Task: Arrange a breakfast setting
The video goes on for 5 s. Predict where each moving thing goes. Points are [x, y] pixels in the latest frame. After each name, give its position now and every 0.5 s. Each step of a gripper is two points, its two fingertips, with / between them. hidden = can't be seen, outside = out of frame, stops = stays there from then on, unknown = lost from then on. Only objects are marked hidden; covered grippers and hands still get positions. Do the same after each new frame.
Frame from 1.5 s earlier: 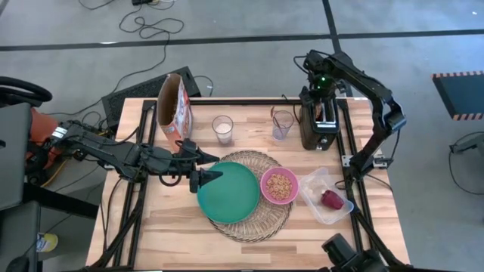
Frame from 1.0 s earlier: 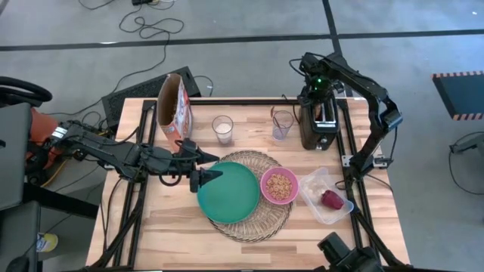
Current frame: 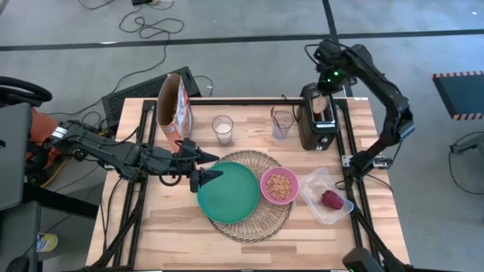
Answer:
bagel slice: [320, 102] [317, 110] [314, 119] [290, 141] [254, 168] [233, 187] [227, 194] stops
robot's left gripper: [219, 159]/[223, 172] [219, 159]/[223, 172] [219, 159]/[223, 172] [219, 160]/[222, 173] [203, 166]/[203, 181] [196, 166]/[195, 183] stops
robot's right gripper: [324, 97]/[328, 95] [327, 98]/[331, 97] [321, 113]/[324, 111] [297, 132]/[298, 130] [260, 161]/[261, 158] [237, 183]/[238, 180] [229, 189]/[231, 187] [229, 188]/[231, 186] [227, 188]/[232, 182] [237, 181]/[242, 173] [278, 181]/[284, 171]

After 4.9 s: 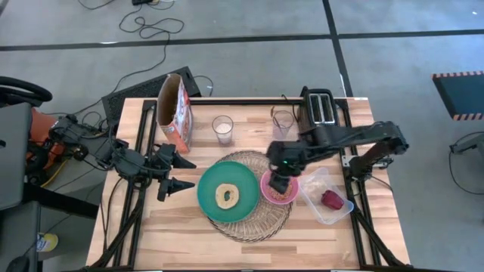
red apple: [332, 199] [332, 199] [332, 199] [332, 199] [332, 199] [332, 199] [333, 200] [334, 201] [335, 202] [320, 195] [279, 180]
robot's right gripper: [270, 181]/[276, 172] [296, 185]/[303, 176] [319, 194]/[327, 186] [325, 202]/[338, 190] [316, 203]/[329, 190] [328, 205]/[340, 192] [326, 206]/[337, 195] [328, 205]/[338, 195] [329, 204]/[338, 194] [323, 200]/[331, 188] [275, 187]/[282, 176]

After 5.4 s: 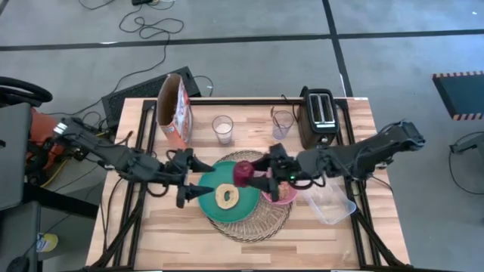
red apple: [244, 174] [231, 175] [219, 175] [217, 174] [219, 172] [221, 170] [231, 166] [248, 159] [251, 157] stops
robot's left gripper: [215, 171]/[214, 189] [227, 174]/[225, 191] [227, 174]/[226, 187] [223, 171]/[223, 184] [226, 170]/[226, 183] [227, 169]/[227, 182] [220, 165]/[220, 181] [202, 160]/[203, 175] stops
robot's right gripper: [243, 179]/[245, 167] [224, 185]/[226, 172] [218, 184]/[219, 171] [221, 183]/[223, 167] [217, 182]/[220, 165] [218, 178]/[221, 163] [227, 171]/[230, 158] [244, 168]/[250, 156] [245, 160]/[253, 151] [244, 159]/[253, 151] [246, 156]/[256, 149]

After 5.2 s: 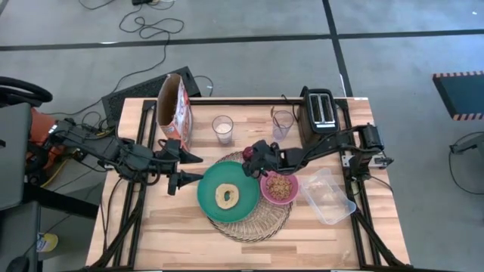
robot's left gripper: [203, 161]/[204, 176] [203, 161]/[204, 176] [203, 161]/[204, 176] [203, 161]/[204, 176] [203, 161]/[204, 176] [218, 165]/[220, 180] [255, 151]/[263, 164] [276, 125]/[289, 135] [271, 108]/[285, 114] [267, 110]/[281, 114] [269, 112]/[283, 116]
robot's right gripper: [244, 158]/[254, 151] [243, 160]/[255, 152] [242, 161]/[255, 153] [243, 161]/[255, 152] [254, 152]/[265, 143] [280, 138]/[290, 129] [297, 137]/[304, 125] [304, 140]/[310, 126] stops

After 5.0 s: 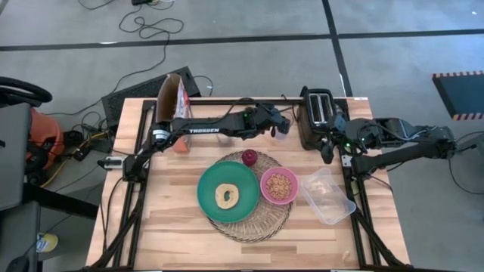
translucent purple cup: [282, 125] [282, 125] [282, 125] [287, 130] [295, 136] stops
copper spoon: hidden hidden hidden [286, 122] [288, 123] [290, 125] [291, 121] [284, 124] [254, 148] [213, 173] [183, 184]
robot's left gripper: [269, 112]/[283, 116] [269, 109]/[278, 112] [271, 110]/[276, 112] [278, 109]/[280, 110] [280, 110]/[280, 110] [283, 109]/[283, 109] [285, 100]/[285, 100] [278, 103]/[279, 103] [254, 129]/[255, 130] [215, 148]/[215, 149] [186, 155]/[186, 155]

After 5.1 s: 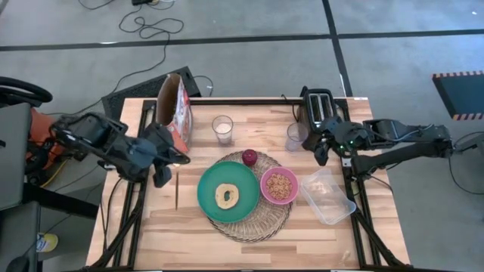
copper spoon: [177, 185] [179, 196] [186, 202] [189, 203] [191, 201] [194, 195] stops
robot's left gripper: [182, 158]/[183, 158] [185, 173]/[185, 174] [190, 182]/[190, 182] [193, 183]/[193, 183] [193, 178]/[193, 178] [193, 176]/[194, 177] [193, 170]/[195, 173] [190, 170]/[194, 175] [191, 167]/[193, 174] [199, 166]/[199, 166] [187, 155]/[187, 155]
robot's right gripper: [303, 145]/[311, 132] [300, 145]/[309, 133] [300, 145]/[309, 134] [300, 145]/[309, 134] [300, 146]/[309, 135] [300, 146]/[309, 135] [300, 146]/[309, 135] [300, 146]/[309, 135] [300, 146]/[308, 135] [296, 142]/[298, 134] [319, 136]/[319, 135]

